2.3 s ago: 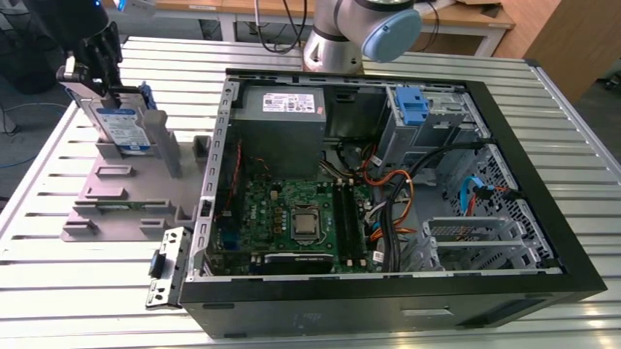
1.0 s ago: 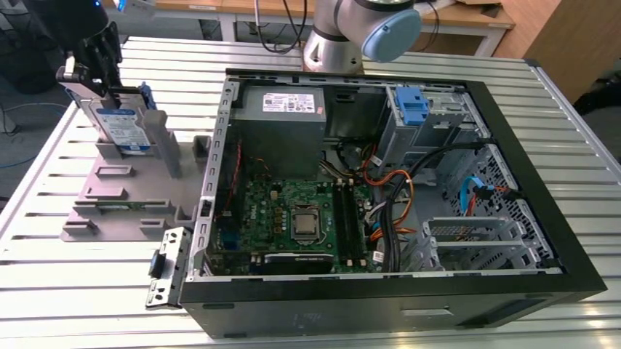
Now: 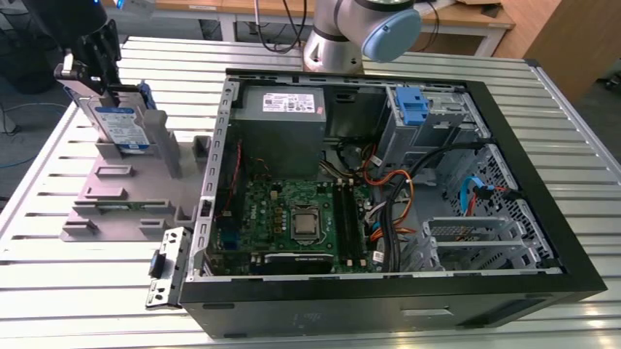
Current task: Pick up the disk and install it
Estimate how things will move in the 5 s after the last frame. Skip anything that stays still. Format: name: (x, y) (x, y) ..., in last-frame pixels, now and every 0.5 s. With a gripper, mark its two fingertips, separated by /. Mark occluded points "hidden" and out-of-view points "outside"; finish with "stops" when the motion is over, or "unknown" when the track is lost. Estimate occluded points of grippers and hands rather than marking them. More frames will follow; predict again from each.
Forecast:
hard disk in blue caddy: (122, 119) (122, 119) (122, 119) (121, 117) (119, 115) (119, 115) (119, 115) (119, 114) (117, 111) (115, 108) (114, 104)
black robot gripper: (110, 105)/(112, 99) (110, 105)/(112, 99) (109, 104)/(111, 98) (108, 102)/(110, 97) (107, 101)/(109, 95) (107, 101)/(109, 95) (107, 100)/(109, 95) (107, 100)/(109, 94) (104, 96)/(106, 90) (102, 92)/(104, 86) (99, 87)/(101, 82)

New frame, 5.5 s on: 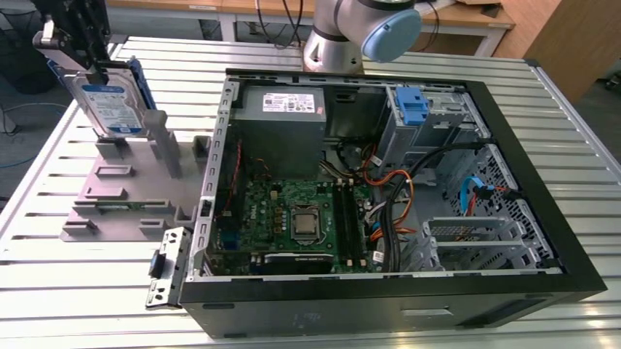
hard disk in blue caddy: (112, 101) (109, 96) (107, 93) (106, 91) (105, 90) (104, 88) (104, 87) stops
black robot gripper: (97, 83)/(99, 78) (94, 78)/(96, 72) (92, 73)/(94, 67) (91, 72)/(93, 66) (90, 70)/(93, 64) (89, 69)/(92, 63) (88, 67)/(91, 61) (87, 65)/(90, 59) stops

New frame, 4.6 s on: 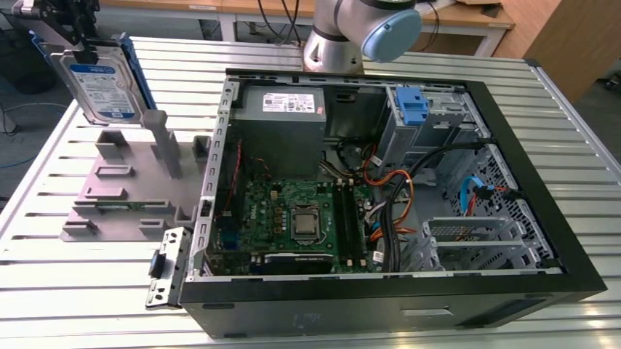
hard disk in blue caddy: (102, 83) (101, 83) (101, 82) (100, 81) (99, 80) (99, 79) (98, 77) (97, 75) (95, 71) (93, 68) (92, 64)
black robot gripper: (86, 63)/(89, 57) (86, 62)/(89, 56) (85, 61)/(88, 55) (84, 60)/(87, 54) (83, 58)/(86, 52) (82, 57)/(85, 51) (82, 55)/(85, 50) (81, 52)/(83, 47) (78, 48)/(81, 43) (76, 44)/(79, 39) (74, 40)/(77, 35)

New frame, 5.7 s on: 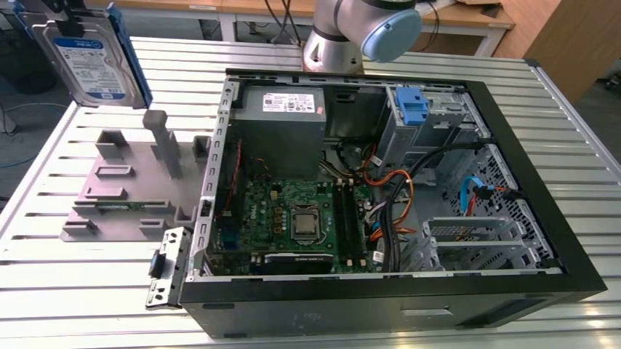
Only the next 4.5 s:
hard disk in blue caddy: (89, 59) (89, 58) (88, 56) (87, 55) (85, 51) (84, 48) (82, 46) (81, 43) (80, 41) (79, 39)
black robot gripper: (71, 35)/(74, 29) (70, 33)/(73, 27) (69, 31)/(72, 26) (68, 29)/(71, 23) (66, 26)/(69, 20) (63, 22)/(67, 16) (62, 19)/(66, 13) (61, 16)/(65, 10) (60, 13)/(63, 8) (58, 11)/(62, 5)

